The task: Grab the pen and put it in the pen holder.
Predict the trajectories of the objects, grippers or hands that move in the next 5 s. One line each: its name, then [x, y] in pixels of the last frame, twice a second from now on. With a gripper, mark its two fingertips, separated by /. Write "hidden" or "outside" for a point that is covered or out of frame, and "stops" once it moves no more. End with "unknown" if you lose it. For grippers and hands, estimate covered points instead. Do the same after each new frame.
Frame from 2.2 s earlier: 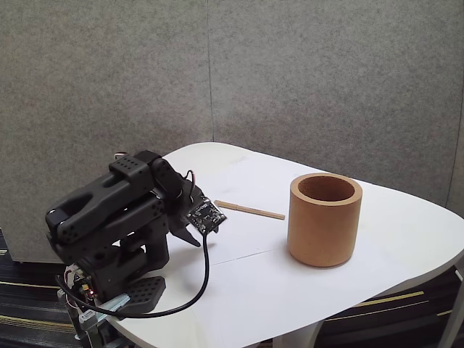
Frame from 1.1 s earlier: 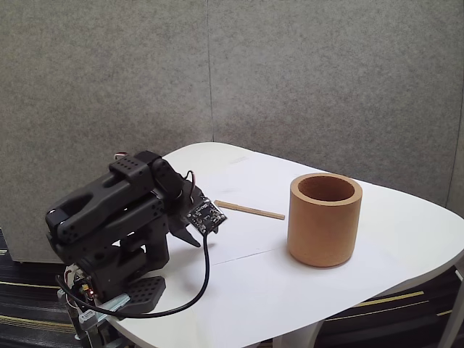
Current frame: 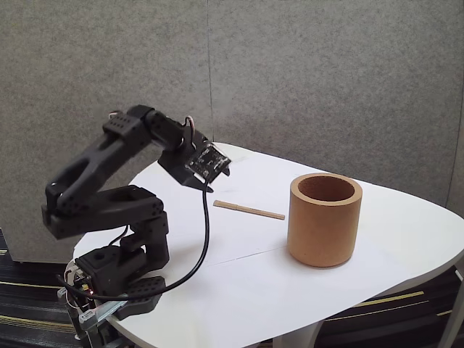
light brown pen: [249, 210] [249, 210] [249, 210] [249, 210] [249, 210] [245, 212] [245, 206] [248, 194] [258, 132] [270, 78] [296, 85]
gripper: [218, 196]/[223, 185] [244, 195]/[250, 188] [231, 202]/[231, 195] [241, 207]/[240, 201] [241, 217]/[240, 211] [239, 217]/[239, 214] [237, 217]/[237, 217] [240, 207]/[240, 207] [253, 139]/[253, 139] [264, 82]/[264, 82] [296, 88]/[296, 88]

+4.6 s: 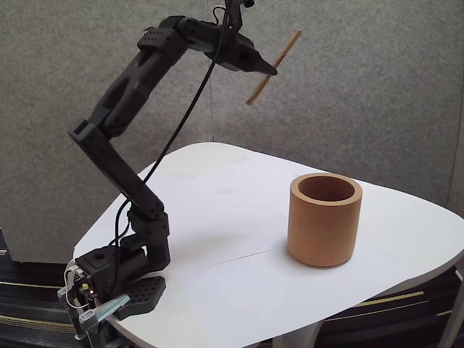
light brown pen: [273, 67] [301, 89] [319, 106] [333, 135] [343, 149] [348, 147] [350, 147] [345, 145] [339, 144] [333, 158] [330, 163]
gripper: [273, 80]/[273, 80] [307, 98]/[307, 98] [316, 127]/[316, 127] [345, 125]/[345, 125] [337, 161]/[337, 160] [352, 149]/[352, 149] [350, 153]/[350, 153] [345, 150]/[345, 150] [342, 141]/[342, 141] [335, 160]/[335, 160] [334, 164]/[334, 164]

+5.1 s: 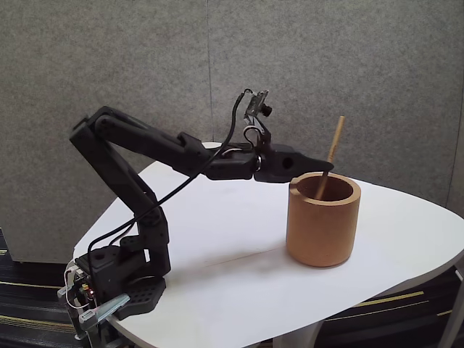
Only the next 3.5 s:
light brown pen: [329, 164] [320, 188] [315, 203] stops
gripper: [333, 163]/[332, 163] [333, 163]/[330, 162] [336, 159]/[328, 156] [346, 71]/[338, 69] [281, 138]/[278, 127] [231, 230]/[235, 219] [203, 255]/[208, 244] [205, 252]/[210, 242]

